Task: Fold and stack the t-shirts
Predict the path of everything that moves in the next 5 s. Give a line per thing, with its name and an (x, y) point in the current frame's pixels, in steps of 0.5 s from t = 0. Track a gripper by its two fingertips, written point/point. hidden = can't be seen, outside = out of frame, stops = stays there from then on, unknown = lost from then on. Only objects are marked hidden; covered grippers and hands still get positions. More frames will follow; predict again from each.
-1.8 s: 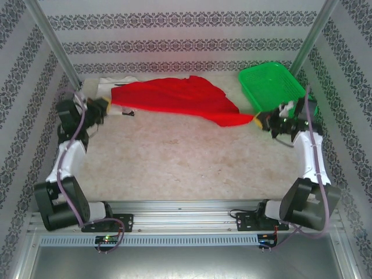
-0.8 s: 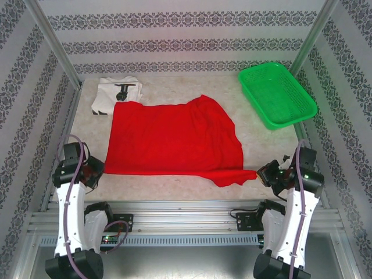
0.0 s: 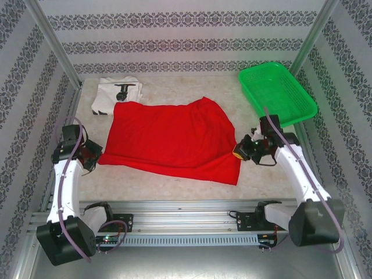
robot's left gripper: (98, 155)/(98, 155) (100, 145)/(100, 145) (105, 146)/(106, 145) (107, 148)/(107, 148) (107, 140)/(107, 140) (108, 141)/(109, 140) (109, 129)/(119, 120) (115, 153)/(120, 147) (111, 159)/(117, 154) (108, 161)/(113, 155) (109, 156)/(115, 148)
robot's right gripper: (234, 153)/(234, 153) (230, 143)/(230, 144) (231, 139)/(232, 139) (231, 132)/(231, 133) (231, 127)/(231, 127) (230, 124)/(230, 125) (223, 120)/(224, 120) (221, 114)/(222, 114) (216, 114)/(217, 114) (215, 101)/(222, 106) (207, 139)/(212, 143)

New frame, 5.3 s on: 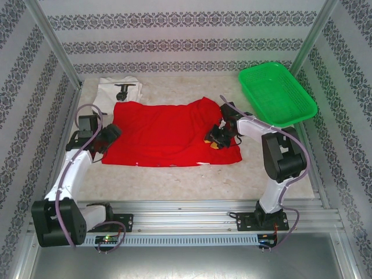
red t-shirt: (173, 134) (173, 134) (173, 134) (173, 134) (173, 134) (174, 134) (179, 137) (185, 141) stops
robot's left gripper: (109, 142)/(118, 132) (120, 116)/(137, 112) (133, 128)/(152, 131) (130, 138)/(151, 140) (114, 154)/(135, 148) (110, 168)/(129, 158) (109, 173)/(126, 162) (109, 167)/(127, 157) (134, 119)/(156, 121) (135, 116)/(157, 120) (132, 118)/(155, 122)
robot's right gripper: (206, 142)/(211, 146) (207, 139)/(208, 140) (200, 122)/(200, 122) (188, 116)/(192, 119) (214, 127)/(222, 135) (231, 159)/(238, 165) (243, 160)/(243, 161) (250, 164)/(258, 173) (226, 127)/(234, 136) (224, 125)/(229, 133) (224, 126)/(227, 132)

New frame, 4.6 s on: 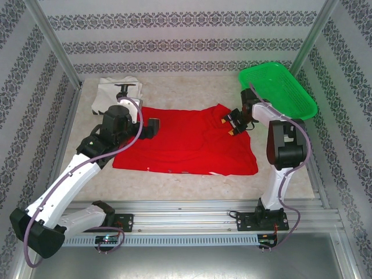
red t-shirt: (185, 141) (186, 140) (186, 139) (187, 140) (189, 143) (192, 146) (193, 149) (195, 150) stops
robot's left gripper: (134, 116)/(156, 120) (132, 118)/(154, 123) (132, 120)/(154, 125) (134, 125)/(156, 129) (131, 153)/(151, 149) (117, 170)/(133, 161) (106, 177)/(124, 165) (128, 111)/(147, 106) (138, 110)/(152, 109) (140, 109)/(151, 109) (147, 110)/(147, 110)
robot's right gripper: (224, 123)/(229, 132) (225, 128)/(227, 131) (223, 121)/(224, 121) (217, 113)/(223, 119) (229, 137)/(236, 142) (239, 157)/(247, 163) (247, 167)/(256, 175) (239, 116)/(253, 123) (233, 118)/(249, 125) (235, 121)/(252, 128) (238, 123)/(255, 130)

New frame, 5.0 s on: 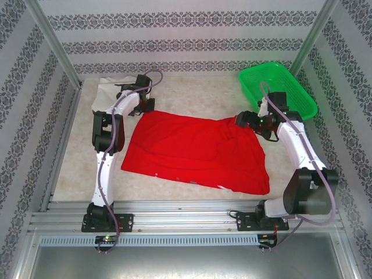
robot's left gripper: (147, 110)/(147, 110) (137, 103)/(138, 103) (139, 107)/(139, 107) (139, 106)/(139, 106) (138, 106)/(138, 106) (136, 112)/(136, 112) (136, 115)/(137, 115) stops
robot's right gripper: (238, 123)/(255, 130) (239, 120)/(254, 127) (232, 109)/(244, 114) (231, 112)/(239, 113) (236, 115)/(236, 115) (245, 101)/(246, 101) (228, 111)/(236, 113) (234, 116)/(237, 117) (237, 114)/(237, 114) (233, 107)/(241, 109) (234, 117)/(235, 117)

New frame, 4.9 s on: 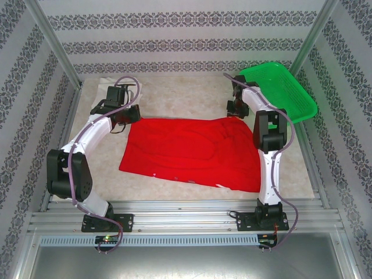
red t-shirt: (194, 152) (194, 154) (195, 156) (196, 158) (196, 162) stops
robot's left gripper: (138, 116)/(138, 115) (138, 115)/(138, 115) (137, 119)/(137, 119) (133, 140)/(134, 140) (132, 147)/(132, 147) (133, 146)/(134, 146) stops
robot's right gripper: (232, 117)/(237, 118) (237, 119)/(237, 119) (241, 122)/(242, 122) (239, 157)/(240, 157) (236, 152)/(248, 157) (242, 136)/(251, 141) (246, 147)/(253, 152) (248, 147)/(256, 152) stops

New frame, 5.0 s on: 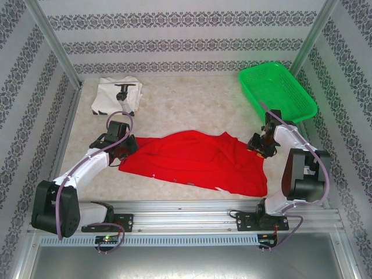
red t-shirt: (196, 162) (196, 162) (196, 162) (196, 162) (196, 162) (196, 162) (196, 162) (196, 162) (196, 162) (196, 159) (195, 152)
robot's left gripper: (135, 147)/(135, 147) (135, 147)/(135, 147) (135, 147)/(135, 147) (135, 147)/(135, 147) (135, 147)/(135, 147) (135, 147)/(135, 147) (136, 146)/(136, 146) (136, 146)/(136, 146) (136, 146)/(136, 146) (136, 127)/(136, 127) (137, 104)/(137, 104)
robot's right gripper: (250, 150)/(257, 154) (250, 150)/(256, 153) (251, 151)/(255, 153) (254, 148)/(254, 148) (252, 146)/(258, 149) (252, 147)/(257, 149) (251, 149)/(256, 151) (249, 149)/(252, 151) (252, 152)/(253, 152) (255, 131)/(256, 132) (255, 106)/(255, 106)

